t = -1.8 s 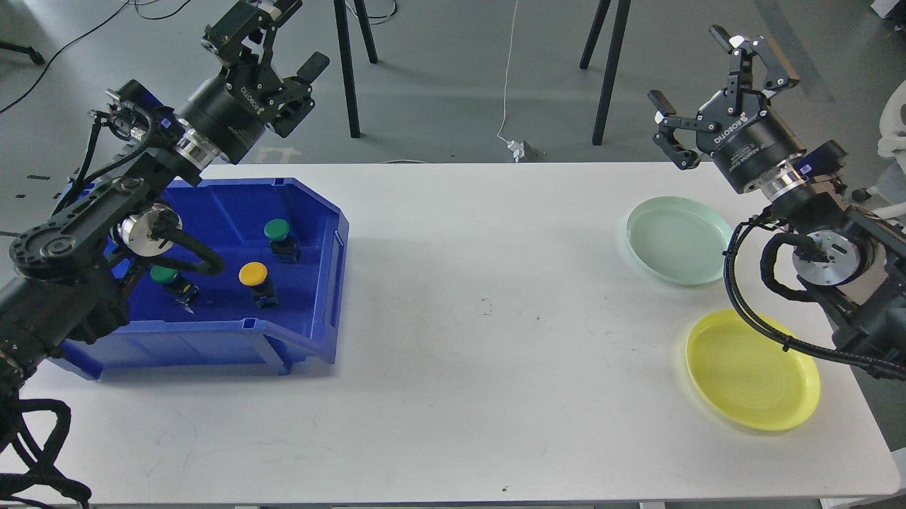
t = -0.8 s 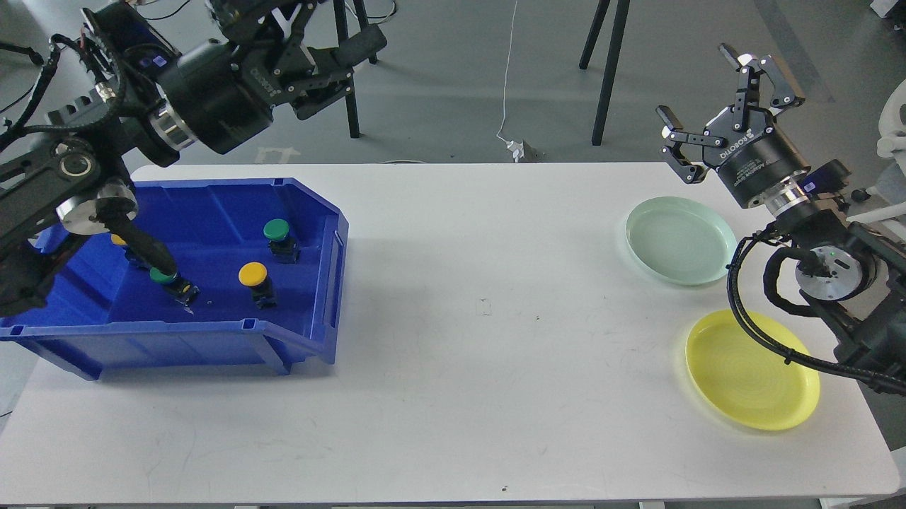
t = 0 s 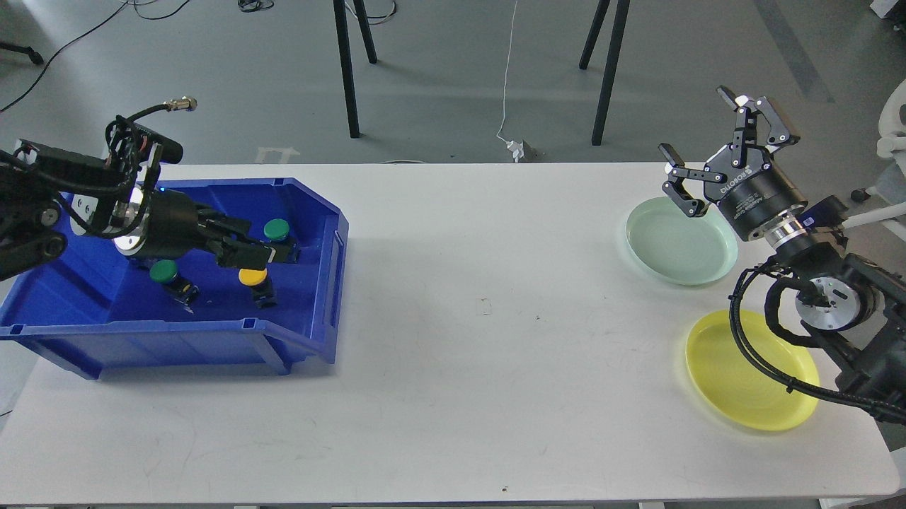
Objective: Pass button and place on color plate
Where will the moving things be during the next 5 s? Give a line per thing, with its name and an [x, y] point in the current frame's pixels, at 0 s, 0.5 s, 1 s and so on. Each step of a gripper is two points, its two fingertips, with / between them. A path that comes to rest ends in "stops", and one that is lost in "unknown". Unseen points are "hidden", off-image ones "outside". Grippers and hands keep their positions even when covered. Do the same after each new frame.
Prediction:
yellow push button: [258, 284] [258, 284] [258, 284] [258, 284] [259, 284] [258, 283] [258, 193] [296, 86] [499, 125] [573, 141] [573, 143]
robot's left gripper: [280, 254]/[244, 233] [281, 272]/[245, 253] [282, 275]/[246, 256] [278, 277]/[244, 259] [269, 281]/[241, 266] [257, 282]/[252, 280] [232, 239]/[230, 238] [350, 39]/[348, 40] [553, 145]/[550, 147] stops
robot's right gripper: [720, 90]/[666, 142] [723, 92]/[669, 144] [724, 95]/[670, 146] [727, 98]/[672, 149] [731, 101]/[675, 151] [733, 104]/[677, 153] [740, 102]/[683, 151] [788, 89]/[726, 140] [702, 105]/[651, 165] [611, 126]/[567, 186] [620, 103]/[568, 166]

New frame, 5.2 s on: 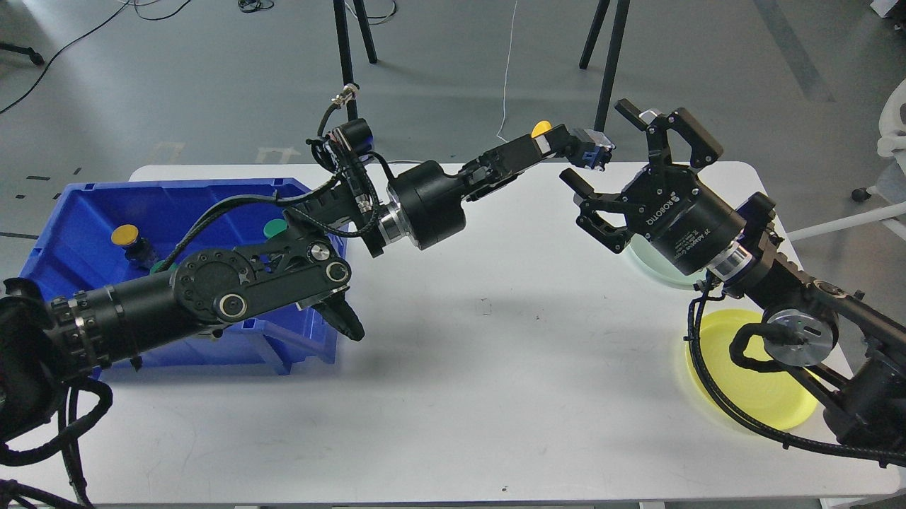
yellow push button: [573, 144] [571, 145] [569, 146] [567, 149] [585, 160] [678, 213] [767, 267] [784, 351] [775, 356] [757, 346] [769, 344]
robot's left gripper: [556, 147]/[553, 150] [555, 147]/[552, 150] [554, 149]/[551, 152] [557, 145]/[543, 158] [556, 142]/[536, 161] [555, 137]/[534, 159] [552, 133]/[532, 156] [551, 131]/[531, 155] [551, 132]/[531, 155] [550, 133]/[530, 156] [512, 109]/[500, 140]
robot's right gripper: [616, 106]/[567, 167] [596, 117]/[565, 159] [573, 137]/[569, 144] [570, 142]/[569, 142] [575, 140]/[575, 141] [655, 131]/[654, 132] [781, 270]/[780, 270] [794, 346]/[792, 351] [787, 341]/[777, 361] [786, 331]/[763, 377] [817, 240]/[768, 286]

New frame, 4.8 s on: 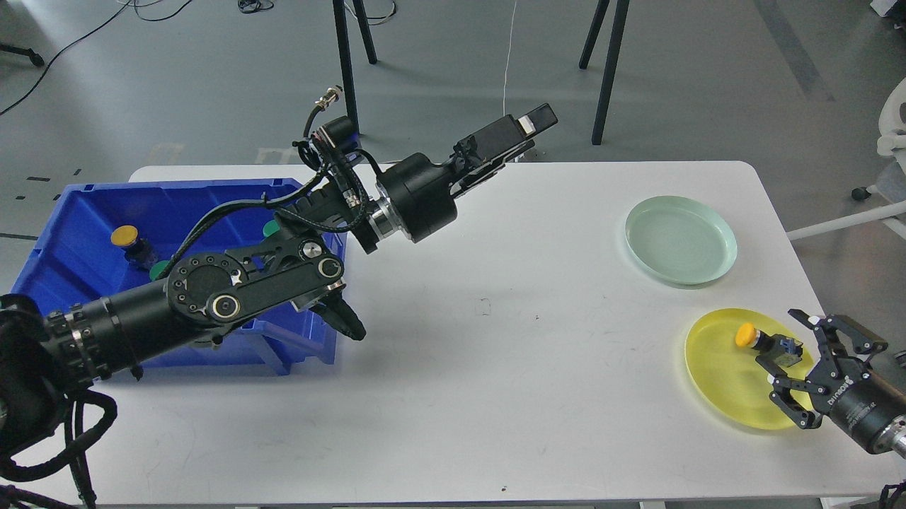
green push button: [174, 283] [174, 283] [174, 283] [174, 283] [174, 283] [174, 283] [175, 282] [176, 281] [176, 281] [178, 279] [241, 231]
robot's left gripper: [540, 117]/[522, 144] [390, 86]/[395, 126] [275, 155]/[254, 166] [136, 234]/[92, 230] [161, 257]/[118, 252] [181, 268]/[140, 264] [189, 271]/[148, 266] [189, 284]/[150, 279] [185, 277]/[152, 273] [173, 275]/[165, 274] [173, 237]/[166, 236]
robot's right gripper: [800, 303]/[763, 350] [772, 111]/[702, 165] [725, 128]/[655, 177] [723, 143]/[655, 191] [725, 151]/[658, 197] [725, 151]/[658, 198] stops

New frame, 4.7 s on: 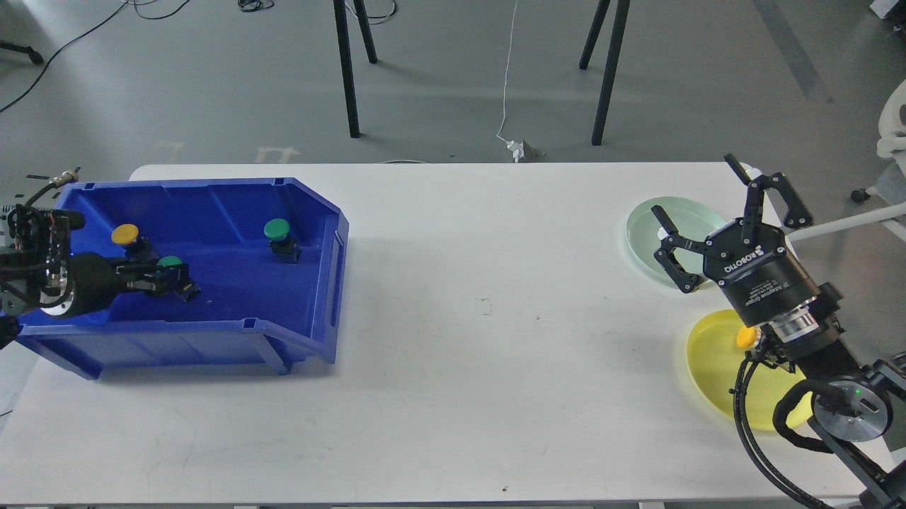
green push button: [178, 279] [287, 195] [408, 122] [487, 160] [507, 189] [508, 188] [510, 192] [510, 192] [508, 193] [507, 194] [553, 168]
robot's left gripper: [173, 271]/[165, 270] [190, 184]/[183, 183] [411, 113]/[409, 118] [485, 172]/[482, 177] [487, 182]/[485, 186] [488, 182]/[485, 186] [488, 183]/[485, 187] [488, 183]/[485, 188] [487, 183]/[485, 188] [487, 176]/[474, 198] [483, 173]/[470, 196]
robot's right gripper: [727, 157]/[660, 204] [729, 157]/[661, 203] [776, 151]/[712, 203] [661, 178]/[613, 236] [543, 188]/[511, 255] [545, 176]/[508, 242] [552, 175]/[514, 239] [525, 173]/[501, 211] [510, 190]/[508, 192] [509, 190]/[509, 191] [571, 162]/[571, 163]

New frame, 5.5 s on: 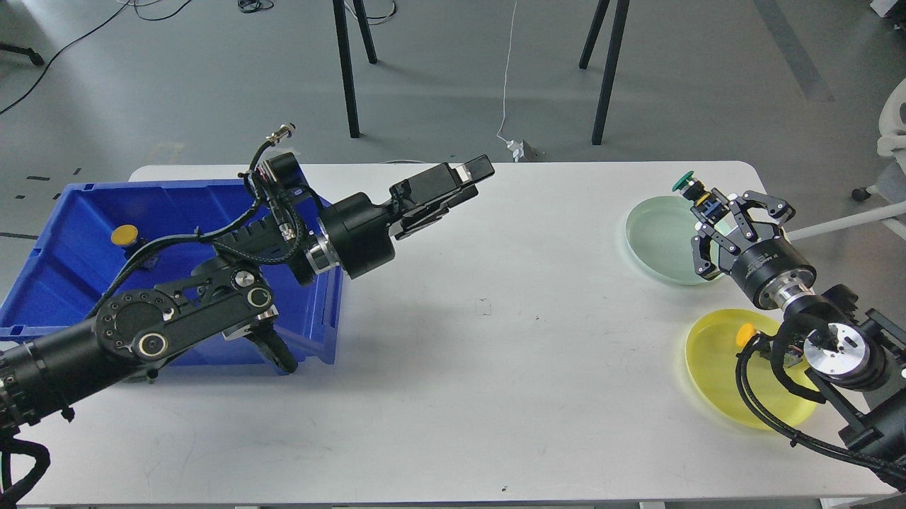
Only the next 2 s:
green push button: [701, 197] [689, 218] [694, 234] [712, 242] [712, 243]
robot's left gripper: [485, 172]/[472, 196] [484, 171]/[471, 195] [484, 172]/[471, 196] [443, 133]/[437, 167] unknown
robot's right gripper: [710, 202]/[710, 203] [701, 221]/[698, 223] [705, 213]/[675, 242] [675, 140]/[630, 185] unknown

